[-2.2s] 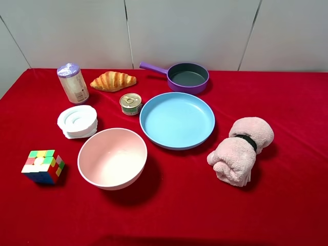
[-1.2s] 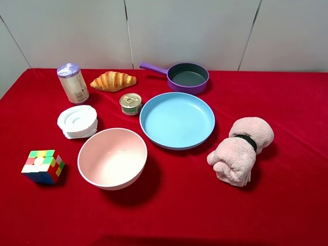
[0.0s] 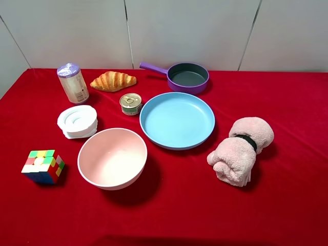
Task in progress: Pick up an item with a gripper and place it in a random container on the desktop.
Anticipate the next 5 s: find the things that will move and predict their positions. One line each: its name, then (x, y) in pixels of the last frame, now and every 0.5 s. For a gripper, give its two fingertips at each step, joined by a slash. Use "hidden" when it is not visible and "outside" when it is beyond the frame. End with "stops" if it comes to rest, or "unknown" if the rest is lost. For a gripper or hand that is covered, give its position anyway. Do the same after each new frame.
black robot gripper: outside outside outside outside (15, 143)/(0, 139) (26, 147)/(2, 143) (39, 153)/(5, 148) (52, 158)/(7, 153) (57, 161)/(10, 156) (60, 163)/(12, 159) (64, 168)/(18, 164)

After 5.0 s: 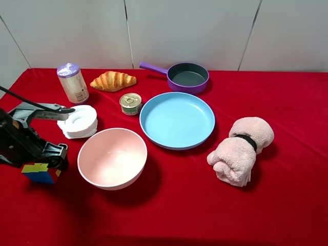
Rubik's cube: (43, 167) (43, 167) (44, 168) (42, 169) (37, 173) (36, 155) (38, 134) (62, 117) (97, 110) (132, 104) (166, 99)
black robot gripper: (64, 169)/(18, 165) (64, 169)/(26, 164) (59, 169)/(31, 163) (58, 170)/(29, 165) (54, 174)/(24, 169) (53, 157)/(22, 151) (56, 137)/(24, 129) (80, 121)/(50, 112) (113, 114)/(85, 104) (145, 109)/(121, 98) (178, 104)/(156, 92)

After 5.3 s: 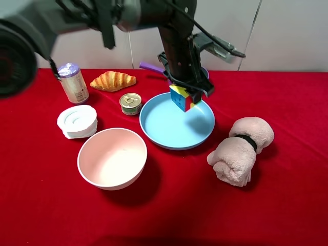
Rubik's cube: (185, 95) (186, 106) (186, 114) stops
black robot gripper: (196, 101)/(176, 89) (196, 112)/(177, 99) (195, 121)/(177, 108) (195, 121)/(177, 108) (198, 125)/(174, 105) (199, 126)/(173, 104) (200, 118)/(173, 95) (198, 105)/(170, 81) (186, 97)/(157, 71) (170, 94)/(141, 65) (114, 113)/(82, 82)

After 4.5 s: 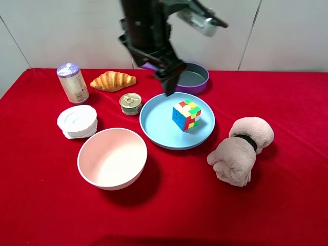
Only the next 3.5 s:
black robot gripper: (169, 94)/(140, 65) (111, 114)/(79, 83) (46, 148)/(8, 129) (14, 196)/(0, 191) (10, 212)/(0, 209) outside outside outside

